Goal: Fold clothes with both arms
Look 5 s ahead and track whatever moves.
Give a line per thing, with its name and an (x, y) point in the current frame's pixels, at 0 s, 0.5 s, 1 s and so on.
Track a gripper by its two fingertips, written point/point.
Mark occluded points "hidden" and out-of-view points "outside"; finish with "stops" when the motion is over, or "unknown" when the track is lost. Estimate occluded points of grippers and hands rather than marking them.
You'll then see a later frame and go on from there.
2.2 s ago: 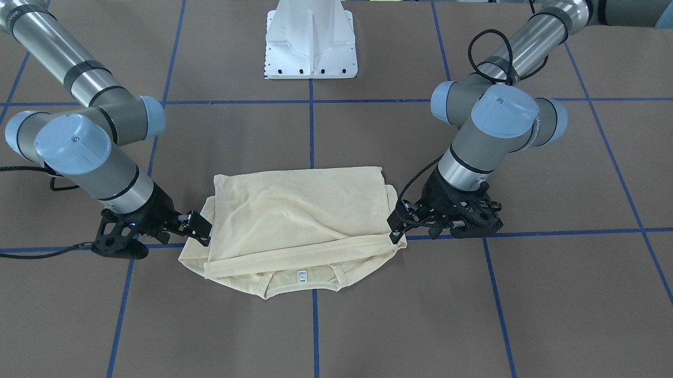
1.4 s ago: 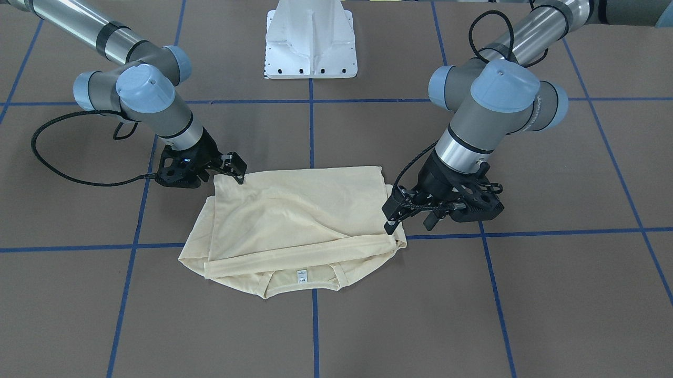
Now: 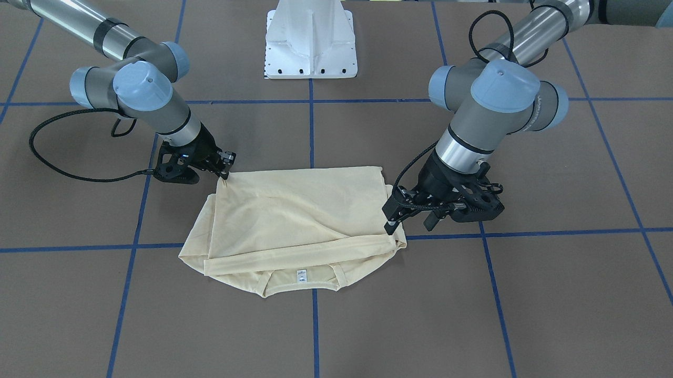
cream folded T-shirt: (297, 229) (283, 190) (272, 158) (266, 143) stops
robot's left gripper: (425, 229)/(389, 232) (428, 229)/(392, 233) (433, 230)/(397, 234) (433, 229)/(398, 233) (419, 215)/(384, 216) (382, 161)/(349, 159) (358, 134)/(328, 135) (359, 130)/(330, 133) (355, 126)/(329, 129) (345, 128)/(334, 129) (341, 131)/(340, 131)
robot's right gripper: (224, 165)/(223, 165) (241, 106)/(241, 106) (250, 77)/(249, 77) (232, 64)/(231, 64) (233, 66)/(219, 65) (238, 92)/(205, 91) (239, 117)/(205, 116) (239, 122)/(204, 121) stops

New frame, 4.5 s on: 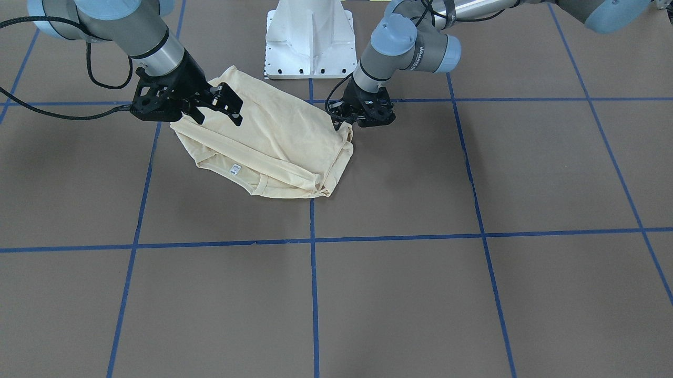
cream folded T-shirt: (261, 138) (264, 140) (268, 143) (276, 160) (285, 176) (293, 191) (299, 200) stops
robot's left gripper: (345, 128)/(334, 129) (341, 131)/(340, 131) (341, 146)/(341, 146) (340, 176)/(340, 177) (347, 213)/(347, 213) (347, 251)/(346, 252) (351, 266)/(351, 266) (359, 269)/(348, 272) (395, 248)/(363, 253) (421, 217)/(386, 218) (426, 207)/(391, 208)
robot's right gripper: (240, 124)/(205, 123) (238, 127)/(203, 125) (239, 126)/(204, 125) (238, 126)/(204, 125) (239, 126)/(204, 125) (238, 128)/(203, 127) (237, 130)/(202, 128) (240, 130)/(204, 130) (264, 137)/(227, 142) (282, 146)/(246, 153) (283, 151)/(249, 158)

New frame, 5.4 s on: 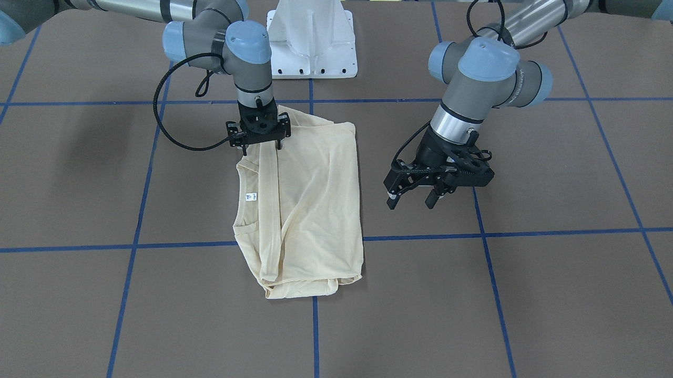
robot's right gripper: (278, 149)/(246, 155) (270, 150)/(243, 154) (254, 144)/(230, 148) (238, 144)/(213, 147) (256, 139)/(231, 144) (272, 135)/(249, 141) (277, 132)/(254, 138) (275, 133)/(253, 140) (273, 134)/(250, 140) (266, 138)/(243, 144) (256, 142)/(232, 147)

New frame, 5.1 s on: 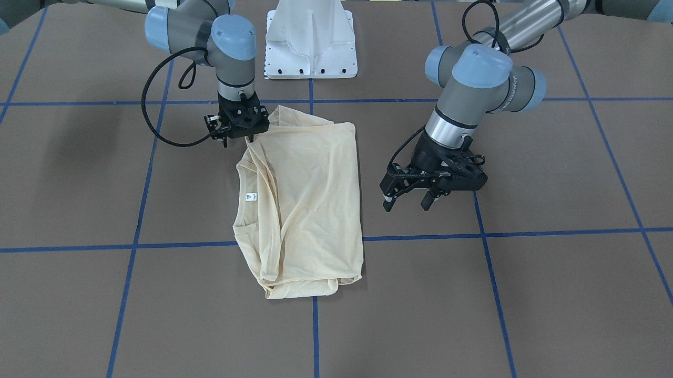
robot's right gripper: (251, 142)/(227, 147) (259, 141)/(234, 146) (275, 154)/(253, 161) (272, 167)/(251, 174) (273, 168)/(251, 176) (273, 167)/(257, 173) (268, 168)/(265, 169) (266, 167)/(266, 167) (248, 162)/(248, 162) (244, 163)/(239, 165) (270, 180)/(239, 189)

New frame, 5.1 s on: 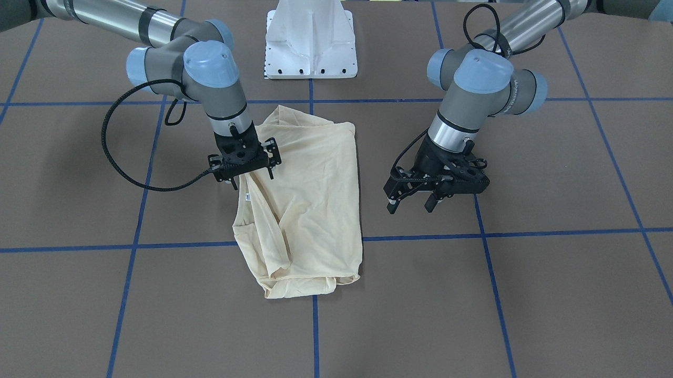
robot's right gripper: (279, 191)/(243, 201) (295, 231)/(256, 240) (284, 231)/(247, 242) (279, 228)/(242, 240) (284, 235)/(246, 246) (278, 241)/(240, 251) (252, 255)/(212, 265) (245, 261)/(204, 274) (268, 241)/(229, 255) (271, 228)/(234, 241) (259, 229)/(222, 241)

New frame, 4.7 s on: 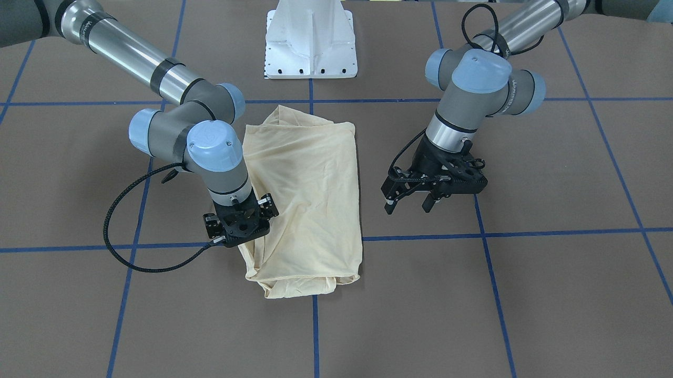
robot's left gripper: (423, 211)/(388, 212) (423, 211)/(388, 212) (423, 211)/(388, 213) (421, 209)/(386, 209) (416, 204)/(380, 202) stops
robot's right gripper: (267, 227)/(230, 240) (250, 235)/(212, 247) (236, 242)/(197, 254) (246, 241)/(207, 254) (240, 242)/(201, 255) (246, 245)/(206, 258) (261, 248)/(226, 256) (261, 254)/(241, 259) (254, 257)/(238, 260) (244, 259)/(244, 259) (230, 269)/(230, 269)

